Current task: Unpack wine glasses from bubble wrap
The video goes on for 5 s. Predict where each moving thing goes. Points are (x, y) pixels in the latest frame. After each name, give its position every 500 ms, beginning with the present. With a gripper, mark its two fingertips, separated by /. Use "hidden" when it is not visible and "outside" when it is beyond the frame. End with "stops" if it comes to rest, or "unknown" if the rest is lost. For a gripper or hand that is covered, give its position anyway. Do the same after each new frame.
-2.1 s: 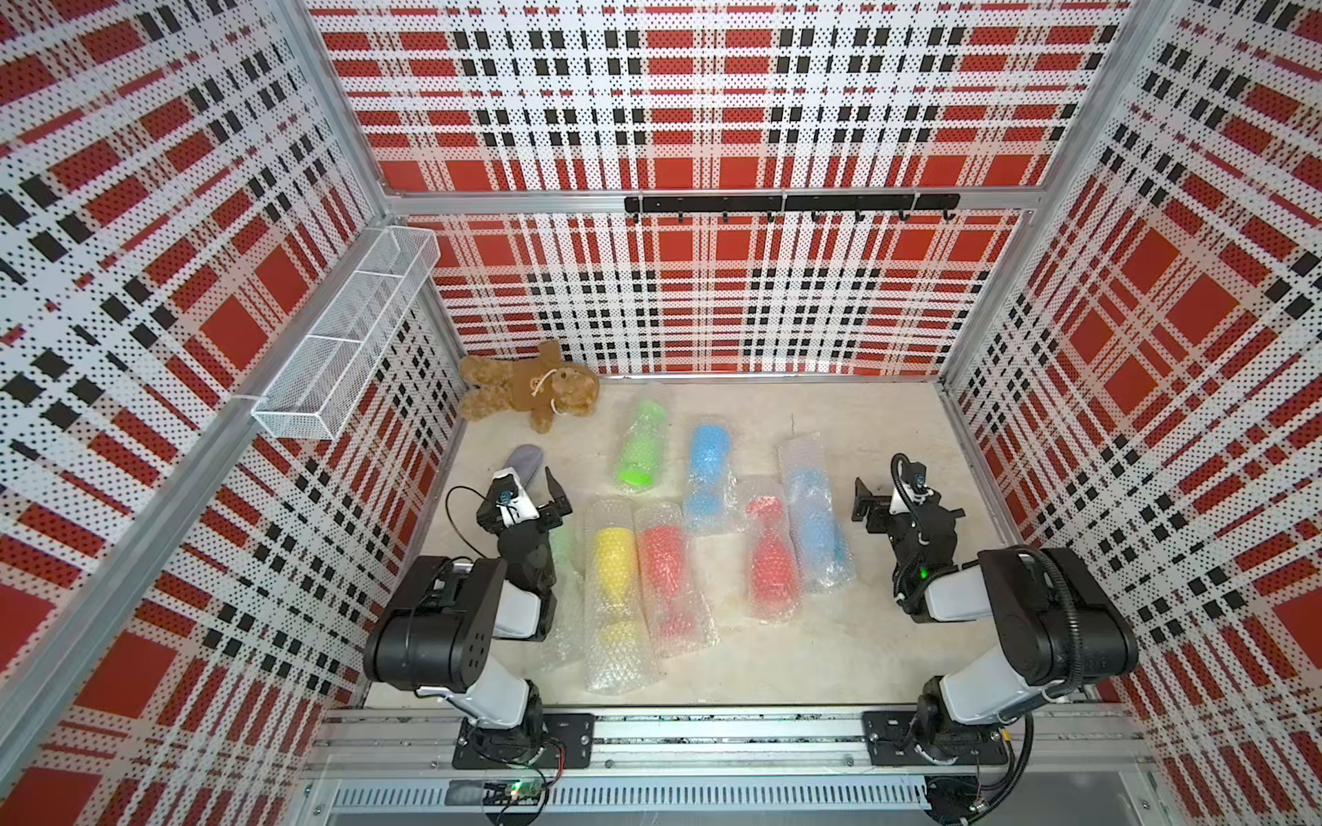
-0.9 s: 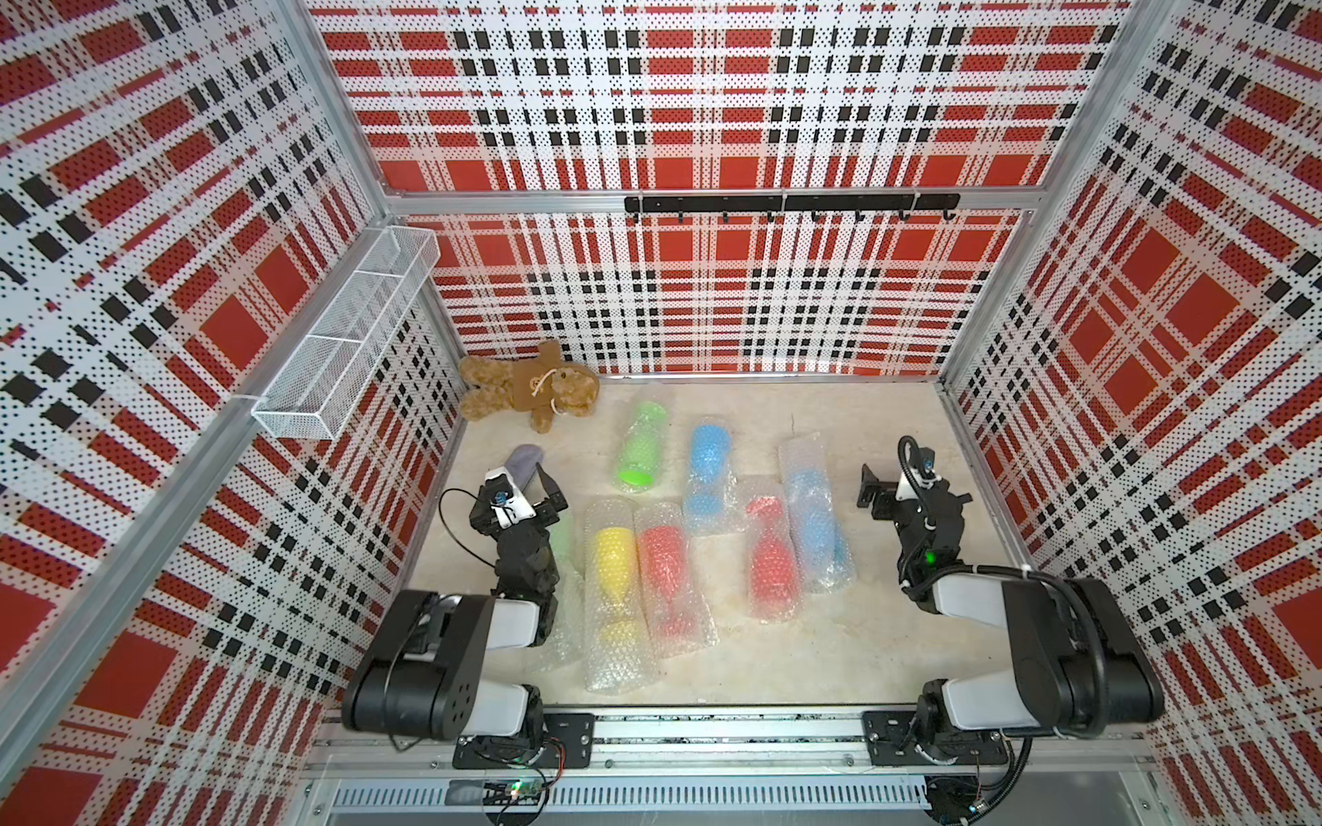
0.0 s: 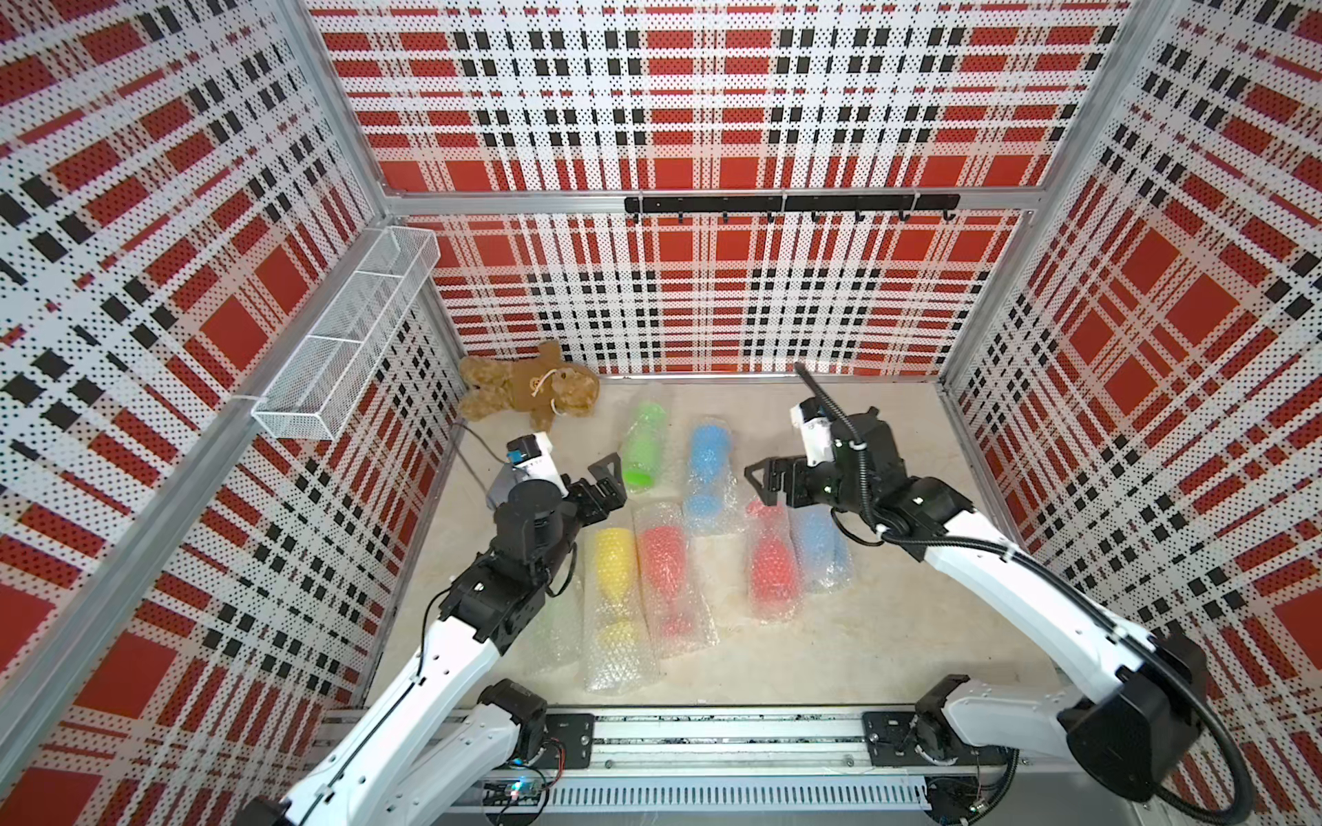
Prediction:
red wine glass: (667, 576) (667, 576) (667, 576) (678, 576) (678, 576) (678, 576) (682, 576) (691, 576) (696, 576) stops
bubble wrap sheet of the red glass: (671, 582) (671, 582) (671, 582) (682, 582) (682, 582) (682, 582) (686, 582) (693, 581) stops
robot's left gripper: (572, 477)/(620, 459) (630, 533)/(678, 524) (640, 557)/(687, 549) (651, 563)/(699, 556) (652, 568)/(695, 565) (654, 569)/(694, 569) (655, 565)/(694, 567) (653, 552)/(698, 553) (677, 567)/(712, 572) (690, 583)/(700, 585) (684, 577)/(686, 577)
robot's right gripper: (747, 472)/(792, 466) (748, 546)/(790, 542) (743, 541)/(779, 537) (740, 530)/(775, 529) (717, 570)/(739, 567) (698, 580)/(715, 575) (704, 573)/(706, 572) (714, 575)/(715, 574) (712, 575)/(714, 574) (711, 573)/(713, 573) (722, 564)/(723, 564)

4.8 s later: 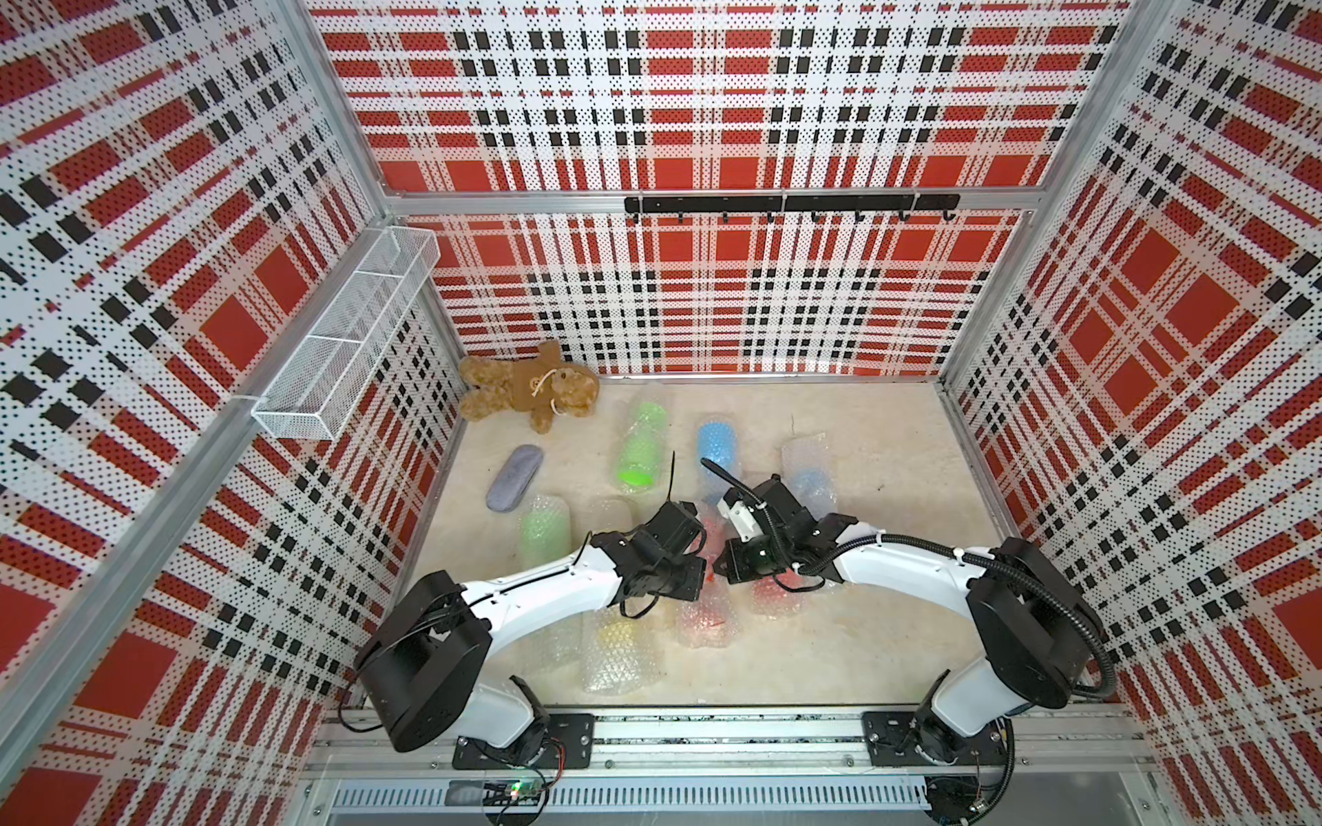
bubble wrap sheet of the red glass: (702, 578) (702, 574) (706, 572) (711, 574) (715, 576) (720, 578) (726, 577) stops
bubble-wrapped red glass: (773, 551) (775, 549) (783, 545) (785, 544) (787, 543) (799, 540) (806, 539) (813, 538) (821, 537) stops
bubble-wrapped pale blue glass: (816, 512) (818, 510) (822, 508) (823, 507) (824, 506) (834, 504) (840, 504) (844, 503) (848, 502) stops
robot's left gripper: (692, 579)/(694, 580) (676, 575)/(678, 575) (659, 575)/(664, 575) (618, 545)/(647, 539) (669, 564)/(690, 564) (652, 577)/(668, 576) (652, 580)/(666, 579) (654, 575)/(666, 574) (660, 583)/(671, 584) (657, 580)/(673, 581) (653, 550)/(681, 549)
robot's right gripper: (717, 567)/(718, 567) (728, 561)/(730, 560) (743, 558)/(744, 558) (747, 551)/(749, 551) (756, 564)/(757, 564) (772, 568)/(773, 568) (761, 537)/(781, 537) (731, 551)/(733, 551) (759, 544)/(761, 544) (775, 554)/(778, 554) (747, 515)/(787, 513)

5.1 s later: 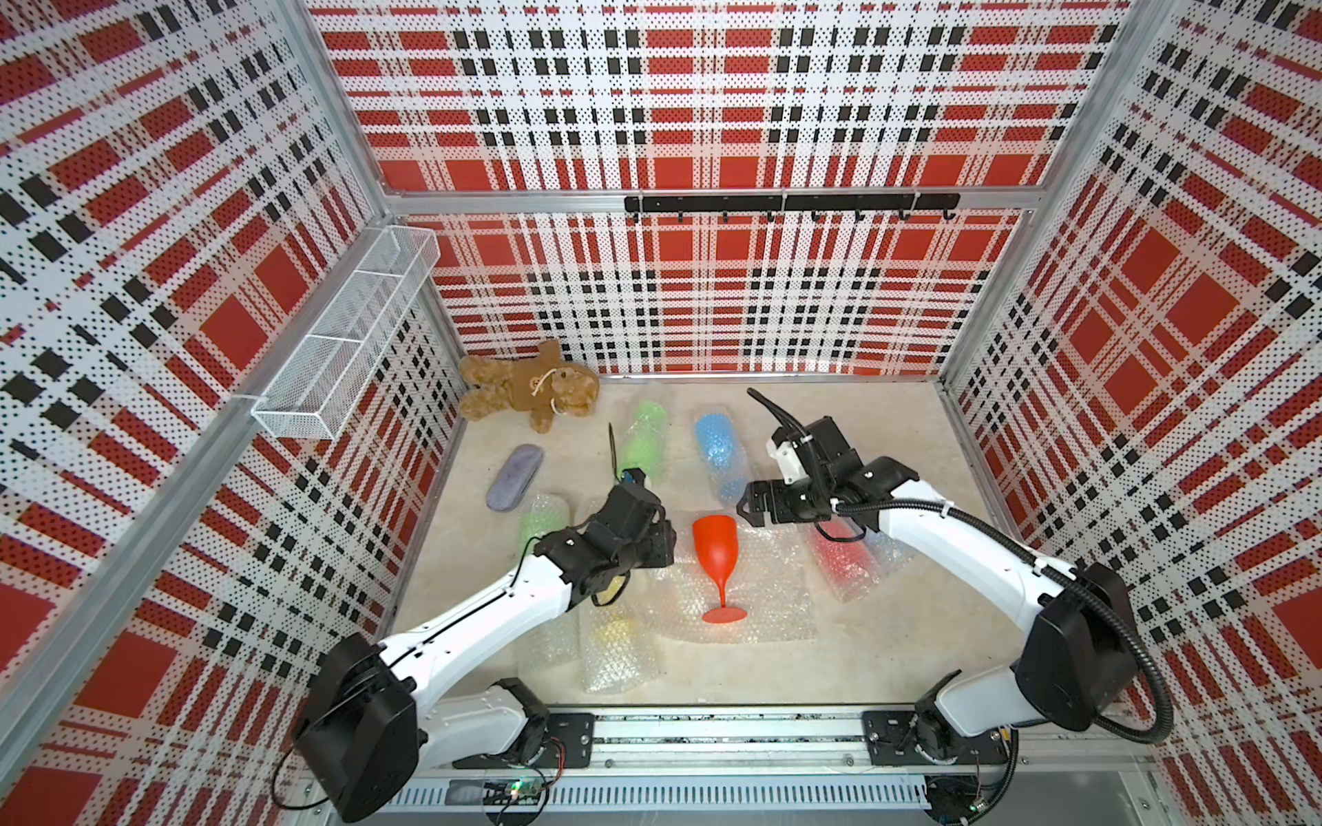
red wine glass: (717, 564) (717, 564) (718, 566) (725, 562) (730, 512) (764, 402) (770, 389) stops
robot's left gripper: (647, 539)/(675, 538) (615, 500)/(644, 497) (616, 502)/(644, 498) (613, 500)/(641, 496) (609, 500)/(637, 496) (609, 503)/(638, 499) (611, 509)/(639, 504) (612, 512)/(641, 507) (614, 513)/(642, 509) (613, 512)/(642, 508) (607, 504)/(637, 500)
robot's right gripper: (737, 511)/(783, 508) (704, 535)/(750, 528) (691, 551)/(735, 545) (695, 543)/(731, 538) (692, 483)/(725, 478) (751, 374)/(787, 367) (763, 369)/(793, 363) (755, 360)/(784, 354) (748, 366)/(789, 357) (759, 343)/(805, 335) (770, 327)/(819, 316)

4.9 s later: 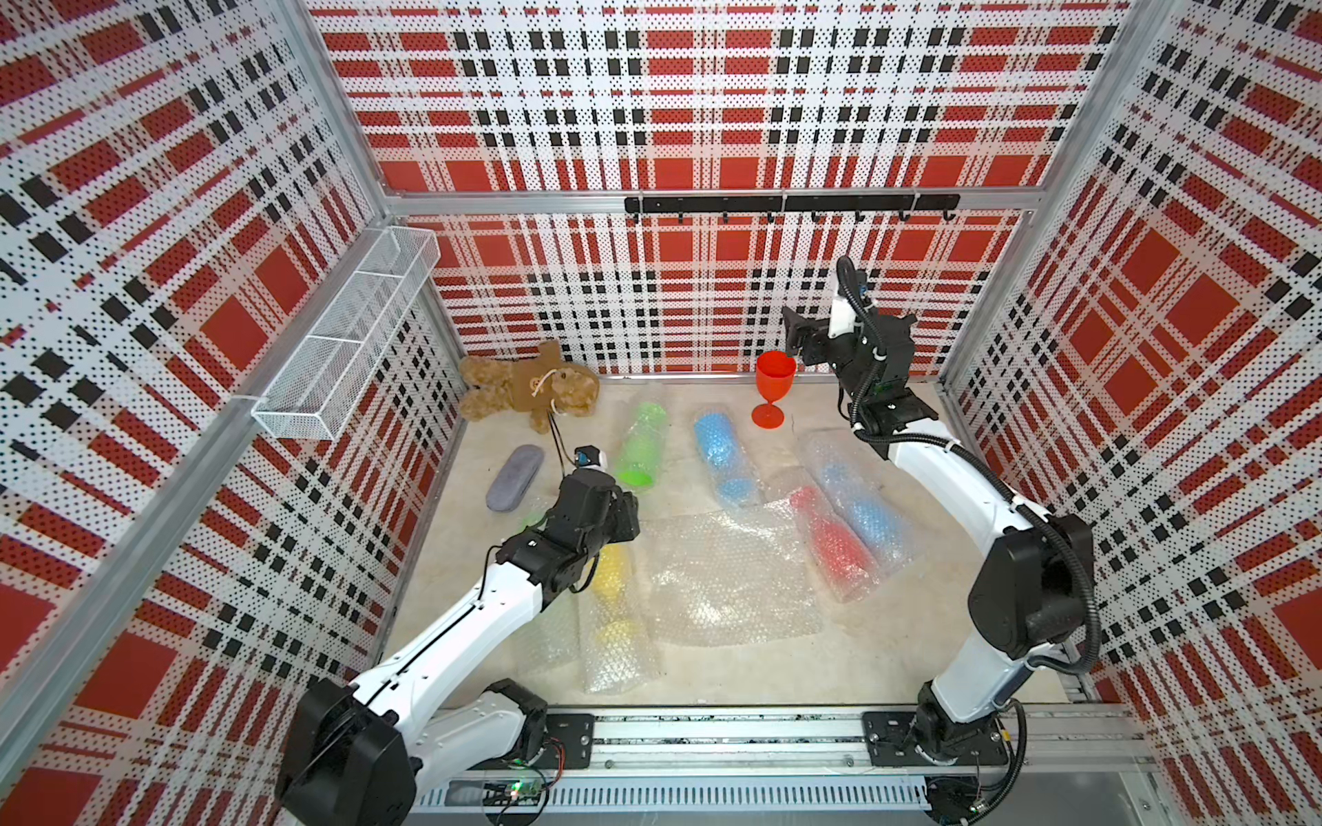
blue wine glass: (721, 456) (721, 456) (721, 456) (725, 456) (731, 407) (742, 477) (754, 548) (744, 576) (725, 576) stops
bubble wrap sheet of the blue glass: (725, 460) (725, 460) (725, 460) (727, 460) (735, 413) (747, 483) (758, 552) (750, 581) (733, 582) stops
robot's left gripper: (607, 506)/(637, 502) (600, 497)/(631, 493) (599, 497)/(630, 493) (599, 497)/(630, 494) (598, 497)/(629, 493) (597, 496)/(628, 492) (597, 496)/(628, 492) (598, 497)/(629, 493) (618, 505)/(648, 503) (636, 515)/(665, 515) (641, 519)/(670, 519)
robot's right gripper: (782, 311)/(833, 301) (711, 408)/(754, 396) (696, 439)/(736, 428) (696, 439)/(727, 432) (702, 382)/(735, 377) (709, 450)/(745, 452) (729, 531)/(771, 530) (703, 536)/(751, 536) (742, 545)/(774, 545) (735, 571)/(758, 570) (731, 569)/(749, 567)

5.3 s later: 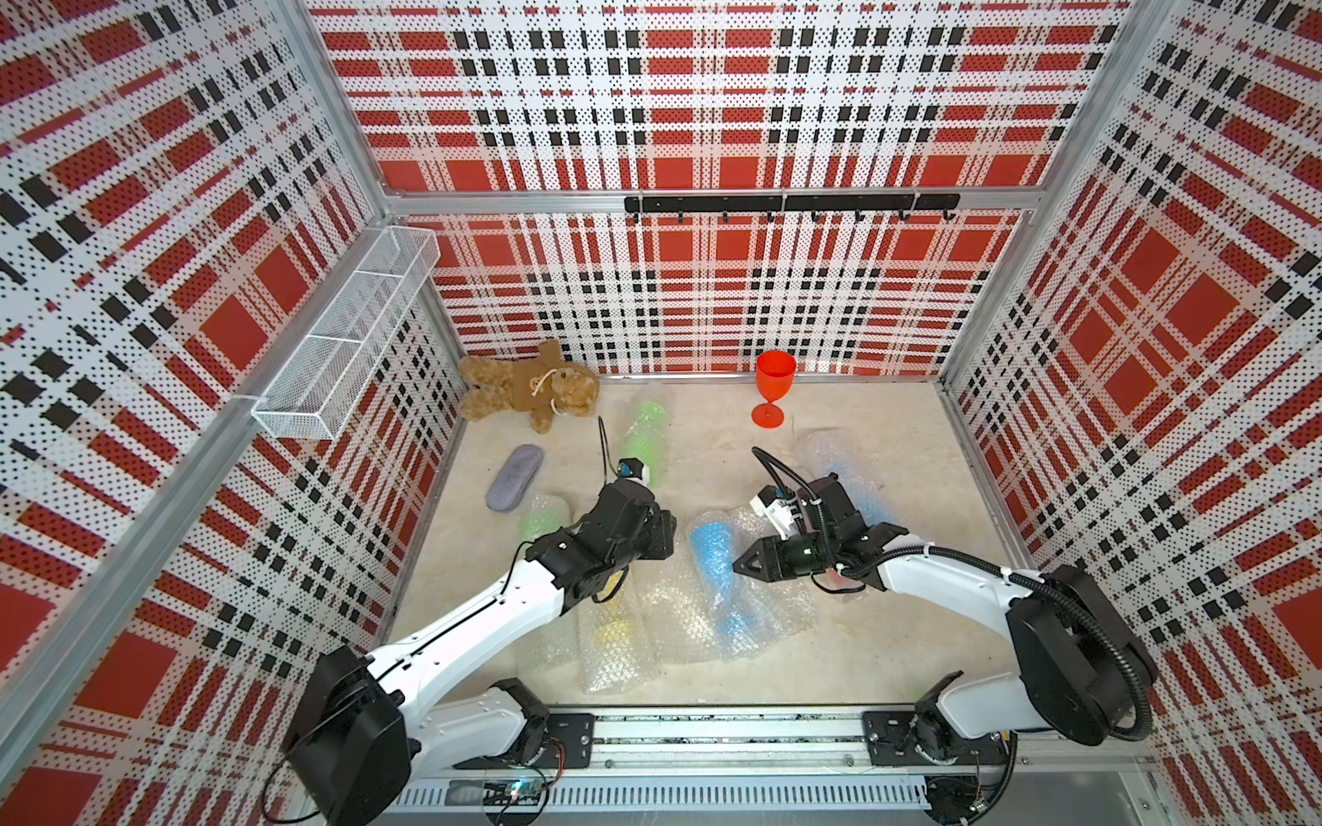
robot's left gripper: (646, 523)/(676, 523) (660, 541)/(690, 541) (678, 561)/(708, 562) (695, 574)/(722, 578) (719, 583)/(721, 583) (719, 587)/(720, 587) (711, 589)/(713, 589) (715, 570)/(717, 570) stops
robot's right gripper: (733, 569)/(743, 569) (729, 570)/(730, 570) (721, 556)/(723, 556) (718, 564)/(719, 564) (714, 563)/(715, 563) (725, 536)/(739, 533) (750, 542)/(751, 542) (761, 526)/(763, 526) (739, 512)/(760, 512) (724, 552)/(740, 550) (727, 564)/(738, 561)

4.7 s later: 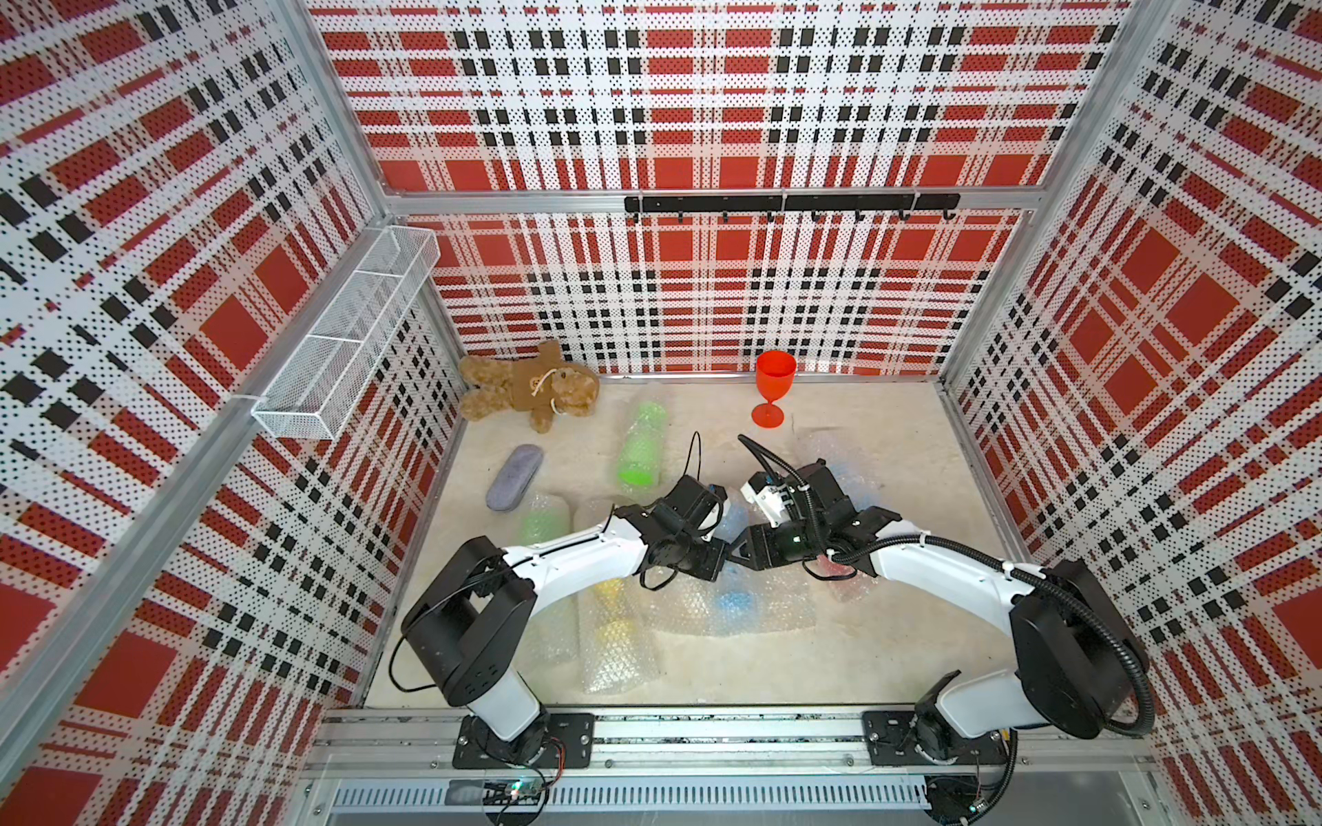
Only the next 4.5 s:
robot's left gripper: (719, 565)/(721, 566) (720, 564)/(721, 565) (712, 551)/(714, 552) (701, 558)/(703, 558) (696, 558)/(698, 559) (682, 563)/(684, 563) (657, 554)/(683, 557) (649, 534)/(684, 534) (671, 551)/(676, 551) (660, 534)/(662, 534)
robot's right gripper: (724, 557)/(739, 555) (735, 563)/(736, 562) (755, 544)/(757, 544) (761, 548)/(762, 548) (768, 551)/(770, 550) (784, 550)/(786, 550) stops

